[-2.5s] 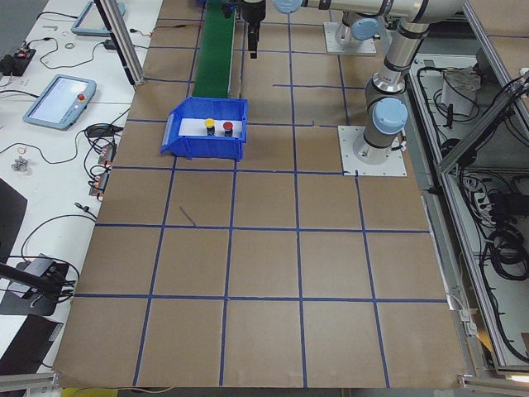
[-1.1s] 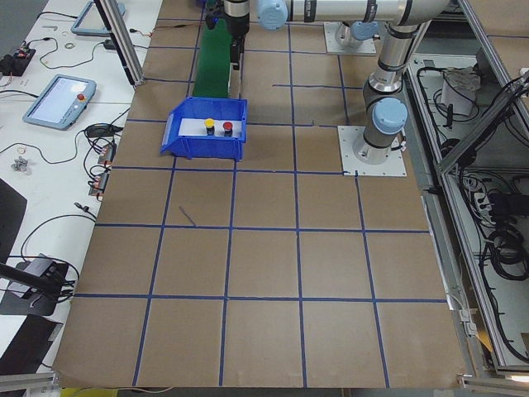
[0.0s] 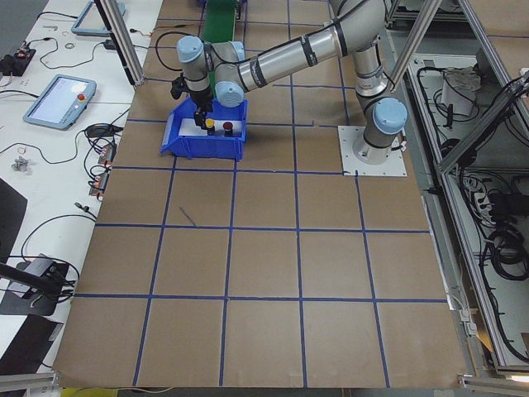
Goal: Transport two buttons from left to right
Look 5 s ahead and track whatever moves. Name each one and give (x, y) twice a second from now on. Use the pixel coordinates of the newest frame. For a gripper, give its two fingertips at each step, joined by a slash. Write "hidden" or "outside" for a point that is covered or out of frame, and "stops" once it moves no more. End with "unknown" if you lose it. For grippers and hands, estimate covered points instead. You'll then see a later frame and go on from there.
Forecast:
yellow push button: (210, 127) (210, 127) (209, 121) (205, 104) (205, 93) (208, 89) (211, 87) (212, 87) (213, 86) hidden hidden
robot's left gripper: (205, 129)/(211, 113) (208, 132)/(212, 118) (208, 129)/(210, 122) (201, 112)/(204, 105) (204, 83)/(205, 75) (207, 84)/(208, 77) (211, 91)/(212, 84) (211, 87)/(212, 76) (212, 86)/(216, 71) (228, 111)/(232, 94) (230, 125)/(234, 107)

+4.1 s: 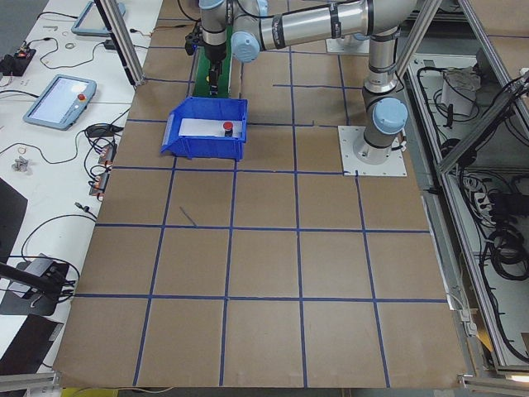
yellow push button: (213, 86) hidden hidden hidden hidden hidden hidden hidden hidden hidden (215, 64)
red push button: (228, 130) (228, 130) (228, 130) (228, 130) (228, 130) (228, 130) (227, 129) (221, 122) (219, 102) (210, 86) (204, 75)
robot's left gripper: (215, 90)/(218, 74) (230, 114)/(234, 98) (229, 125)/(233, 108) (228, 129)/(231, 112) (228, 134)/(231, 118) (227, 135)/(230, 120) (228, 133)/(229, 125) (221, 125)/(222, 119) (218, 103)/(219, 96) (211, 83)/(212, 76) (204, 76)/(204, 70)

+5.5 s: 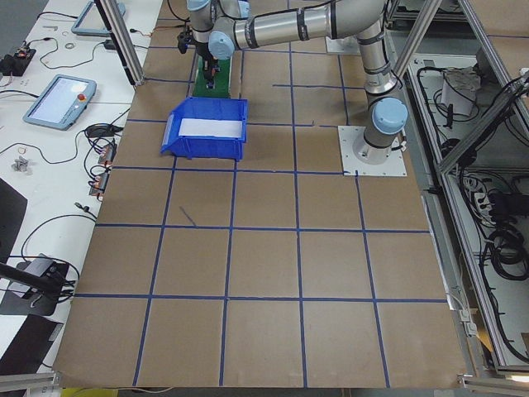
yellow push button: (215, 63) hidden hidden hidden hidden hidden hidden (217, 47) (217, 46) stops
robot's left gripper: (211, 82)/(211, 76) (215, 88)/(216, 82) (211, 91)/(212, 85) (213, 94)/(214, 88) (212, 95)/(214, 88) (208, 89)/(210, 74) (227, 74)/(229, 58) (252, 71)/(253, 55) (260, 67)/(262, 51) (260, 58)/(262, 43) (264, 56)/(268, 40)

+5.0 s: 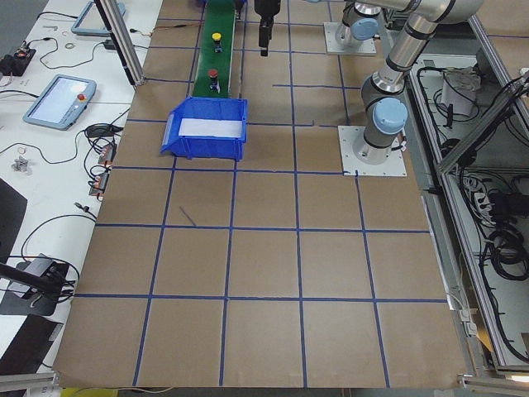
yellow push button: (217, 42) (217, 40) (217, 39) (217, 37) (218, 35) (218, 33) (218, 32) (218, 30) (219, 29) stops
red push button: (214, 79) (214, 77) (214, 75) (214, 73) (215, 71) (215, 69) (215, 67) (215, 65) (216, 63) stops
robot's left gripper: (264, 57)/(268, 41) (265, 64)/(266, 48) (265, 65)/(267, 49) (265, 65)/(265, 49) (256, 65)/(256, 49) stops
robot's right gripper: outside outside outside outside outside outside outside outside outside outside (221, 2)/outside

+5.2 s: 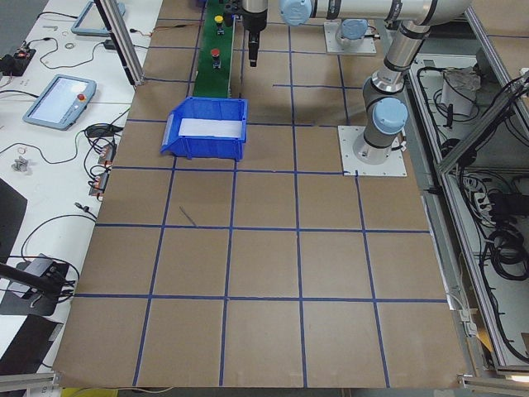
red push button: (216, 59) (216, 57) (216, 55) (217, 53) (217, 51) (217, 49) (217, 48) (217, 46) (217, 44) stops
robot's right gripper: (221, 3)/outside (223, 4)/outside (222, 7)/outside (221, 14)/(220, 4) (221, 19)/(220, 8) (221, 19)/(221, 11) (220, 15)/(219, 11) outside outside outside outside

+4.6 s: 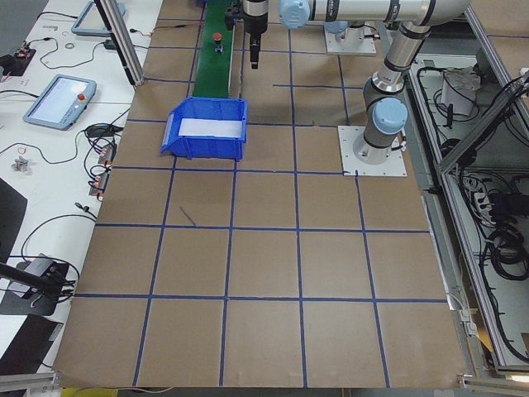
red push button: (217, 42) (218, 40) (218, 39) (218, 37) (219, 35) (219, 34) (219, 32) (219, 30) (219, 28) stops
robot's right gripper: outside outside outside outside outside outside (236, 4)/outside (237, 8)/outside (233, 8)/outside (226, 8)/outside (226, 11)/(226, 1)

